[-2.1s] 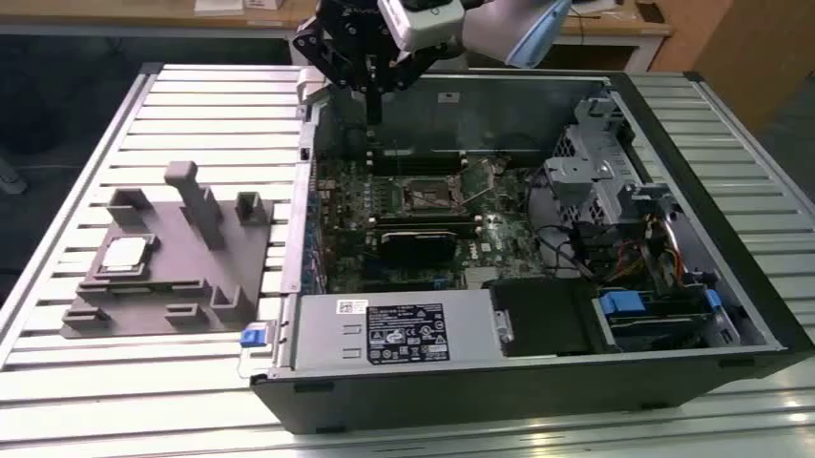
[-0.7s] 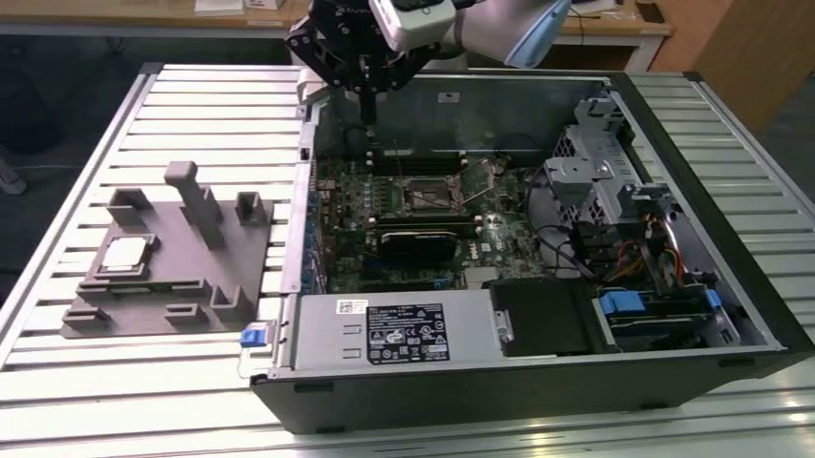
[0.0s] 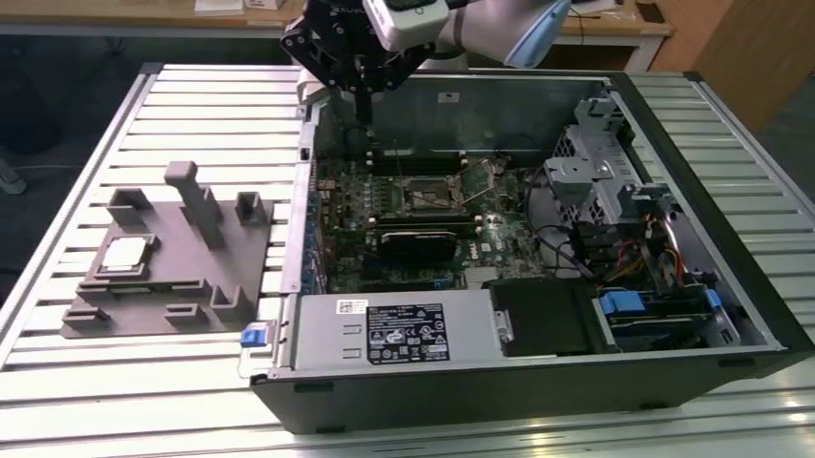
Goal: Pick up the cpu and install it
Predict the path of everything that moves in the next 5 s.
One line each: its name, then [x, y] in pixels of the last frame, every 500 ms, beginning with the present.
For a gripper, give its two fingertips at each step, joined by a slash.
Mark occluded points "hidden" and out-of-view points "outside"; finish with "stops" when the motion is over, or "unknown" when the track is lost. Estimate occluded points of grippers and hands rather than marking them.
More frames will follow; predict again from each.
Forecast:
gripper: [367, 130]/[367, 130] [365, 130]/[364, 130] [360, 130]/[360, 130] [355, 130]/[354, 130] [349, 130]/[349, 130] [345, 130]/[344, 130] [339, 130]/[339, 130] [330, 130]/[330, 130] [321, 131]/[320, 131] [312, 131]/[312, 131] [304, 131]/[303, 131]

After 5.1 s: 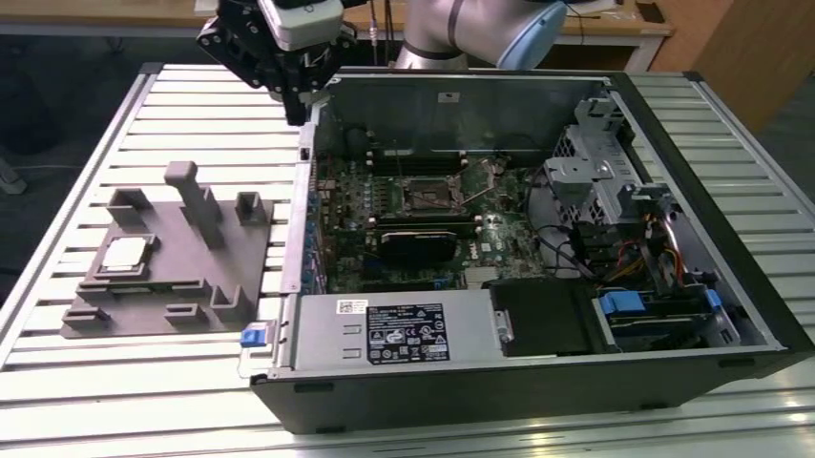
gripper: [302, 131]/[302, 131] [295, 131]/[294, 131] [287, 131]/[286, 131] [278, 131]/[278, 131] [269, 131]/[268, 131] [259, 131]/[259, 131] [250, 132]/[250, 132] [241, 132]/[241, 132] [232, 132]/[231, 132] [222, 133]/[222, 133] [213, 135]/[213, 135]

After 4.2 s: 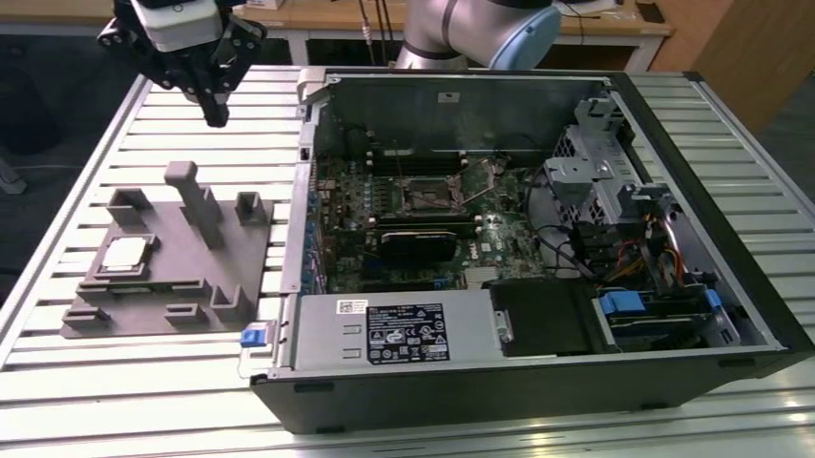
gripper: [228, 132]/[228, 132] [218, 133]/[218, 133] [211, 137]/[211, 137] [206, 141]/[205, 141] [201, 145]/[200, 145] [196, 148]/[195, 148] [190, 151]/[189, 151] [184, 155]/[184, 155] [177, 159]/[177, 159] [170, 163]/[170, 163] [163, 166]/[163, 166]

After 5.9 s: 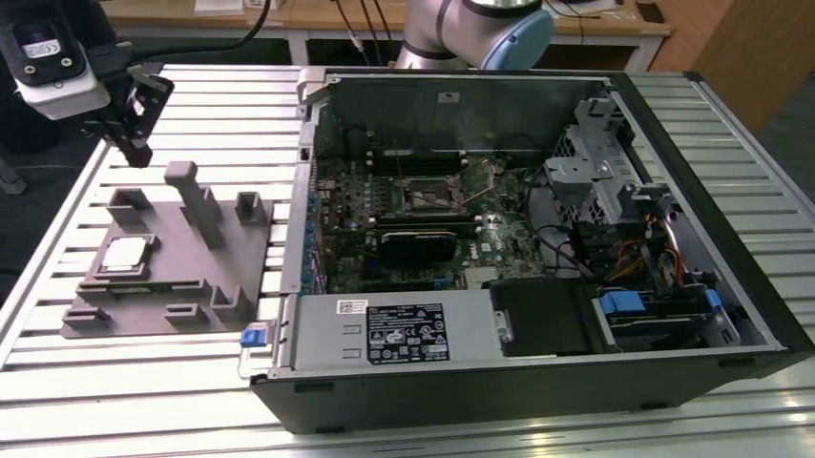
gripper: [151, 171]/[150, 171] [147, 176]/[146, 176] [142, 180]/[141, 180] [136, 183]/[136, 183] [132, 187]/[131, 187] [129, 191]/[128, 191] stops

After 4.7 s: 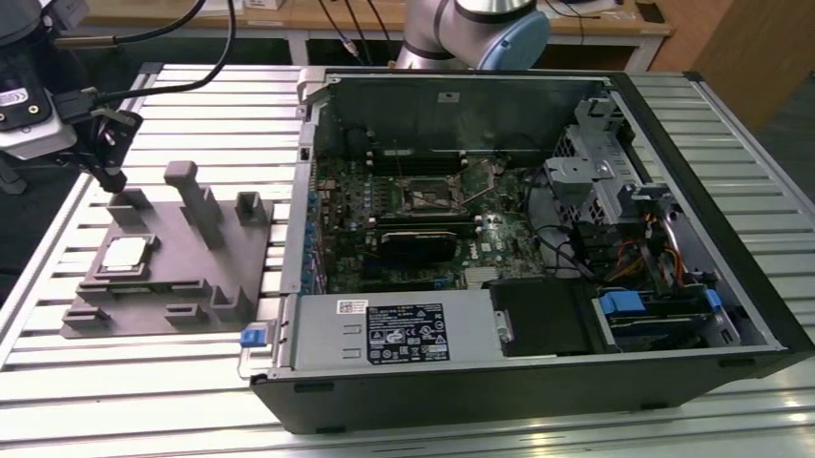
gripper: [126, 195]/[126, 195] [126, 196]/[126, 196] [126, 198]/[126, 198] [127, 200]/[126, 200] [128, 202]/[128, 202] [130, 205]/[129, 205] [130, 209]/[130, 209] [131, 212]/[130, 212] [131, 216]/[131, 216] stops

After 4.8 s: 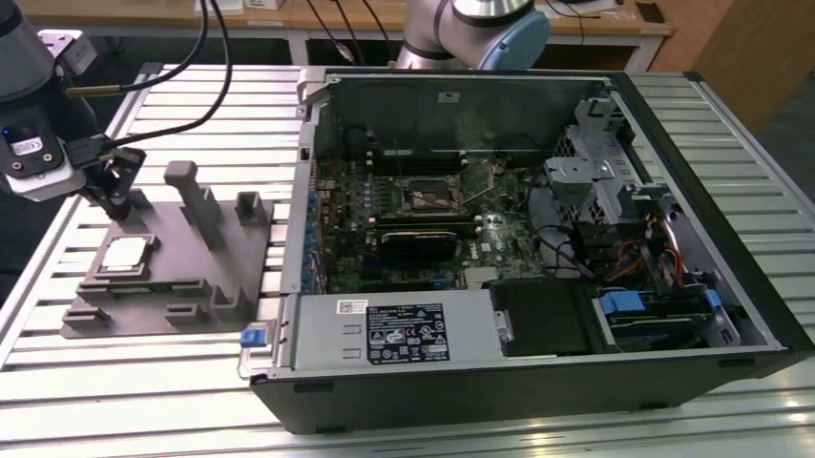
gripper: [130, 221]/[129, 221] [130, 224]/[129, 224] [129, 228]/[129, 228] [129, 231]/[128, 231] [129, 234]/[128, 234] [128, 237]/[128, 237] [127, 241]/[127, 241] [127, 245]/[127, 245] [127, 248]/[127, 248] stops

